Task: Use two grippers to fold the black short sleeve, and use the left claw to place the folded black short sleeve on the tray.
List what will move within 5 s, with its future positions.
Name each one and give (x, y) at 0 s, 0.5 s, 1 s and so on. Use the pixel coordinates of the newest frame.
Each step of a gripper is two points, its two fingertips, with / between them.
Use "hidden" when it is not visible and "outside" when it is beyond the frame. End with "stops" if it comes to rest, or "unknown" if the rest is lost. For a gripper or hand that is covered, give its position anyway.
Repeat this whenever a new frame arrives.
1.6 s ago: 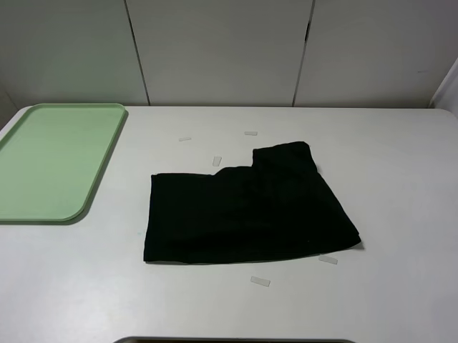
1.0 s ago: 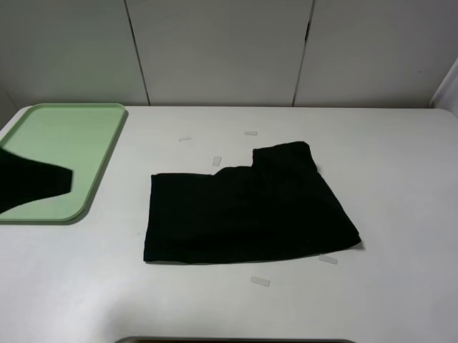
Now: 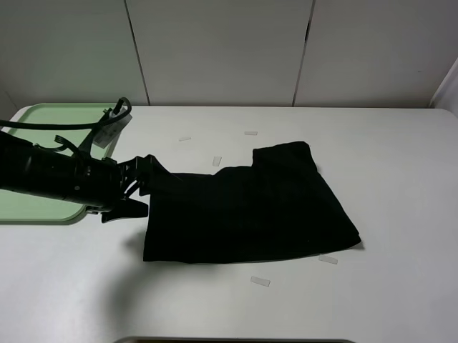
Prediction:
black short-sleeve shirt: (253, 209) (253, 209) (253, 209) (253, 209) (253, 209) (253, 209) (253, 209) (238, 212) (217, 215) (211, 216) (204, 217)
left gripper: (183, 187)/(147, 211) (163, 199)/(124, 219) (149, 207)/(108, 225) (156, 205)/(113, 222) (166, 204)/(122, 221) (177, 203)/(135, 220) (183, 205)/(156, 218) (167, 203)/(158, 210) (156, 193)/(152, 198) (175, 184)/(171, 188) (194, 175)/(191, 179)

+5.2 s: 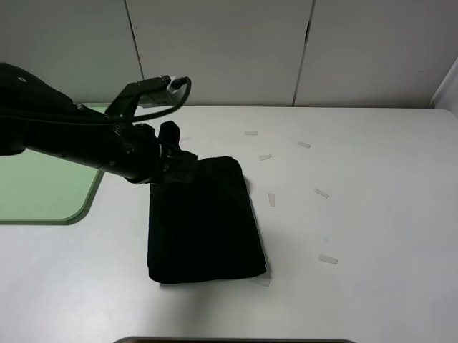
left gripper: (200, 171)/(197, 176) (240, 182)/(236, 187) (240, 189)/(235, 192) (233, 188)/(228, 192) (225, 185)/(220, 190) (217, 182)/(212, 188) (224, 189)/(216, 198) (233, 199)/(219, 212) (240, 207)/(221, 224) (240, 193)/(217, 214) (226, 104)/(203, 138)

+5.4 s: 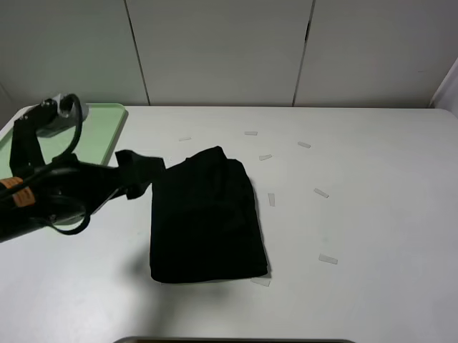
black short-sleeve shirt: (207, 222) (207, 222) (207, 222) (207, 222) (207, 222) (207, 221) (205, 215) (173, 199) (123, 175) (95, 159) (67, 152)
left gripper: (165, 166)/(146, 182) (168, 202)/(147, 213) (165, 224)/(141, 233) (145, 206)/(115, 214) (172, 204)/(125, 220) (192, 202)/(148, 218) (200, 197)/(177, 206) (173, 182)/(167, 187) (124, 160)/(119, 163) (93, 145)/(88, 148) (65, 140)/(60, 144)

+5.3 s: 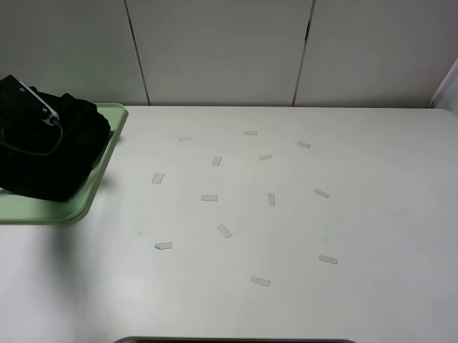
black short-sleeve shirt: (49, 148) (40, 148) (33, 150) (31, 153) stops
left gripper: (47, 137)/(42, 141) (42, 136)/(37, 140) (40, 133)/(29, 140) (44, 123)/(15, 139) (43, 98)/(15, 119) (36, 73)/(15, 93) outside outside outside outside outside

